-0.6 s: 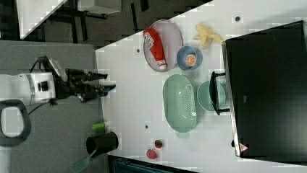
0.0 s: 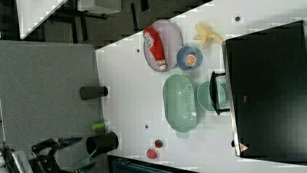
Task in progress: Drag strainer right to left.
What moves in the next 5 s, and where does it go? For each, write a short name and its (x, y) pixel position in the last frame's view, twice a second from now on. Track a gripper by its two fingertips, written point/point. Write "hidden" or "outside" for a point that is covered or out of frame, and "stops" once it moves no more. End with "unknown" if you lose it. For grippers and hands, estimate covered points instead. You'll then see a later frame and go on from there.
green oval strainer: (180, 104) (180, 104) (180, 104) (180, 104) (177, 102) (175, 101) (168, 101) (158, 102) (149, 104) (140, 102) (133, 103)
black robot gripper: (82, 139)/(95, 163) (114, 123)/(125, 145) (147, 107)/(154, 127) (175, 92)/(179, 111) (174, 92)/(177, 111) (173, 93)/(175, 111) (165, 93)/(168, 110) (157, 94)/(160, 111) (150, 97)/(152, 113) (138, 95)/(140, 111) (130, 96)/(132, 111)

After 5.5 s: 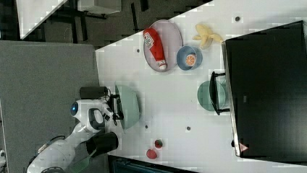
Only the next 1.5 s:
black robot gripper: (127, 98)/(129, 114) (117, 95)/(120, 110) (107, 91)/(111, 106) (102, 89)/(106, 104)

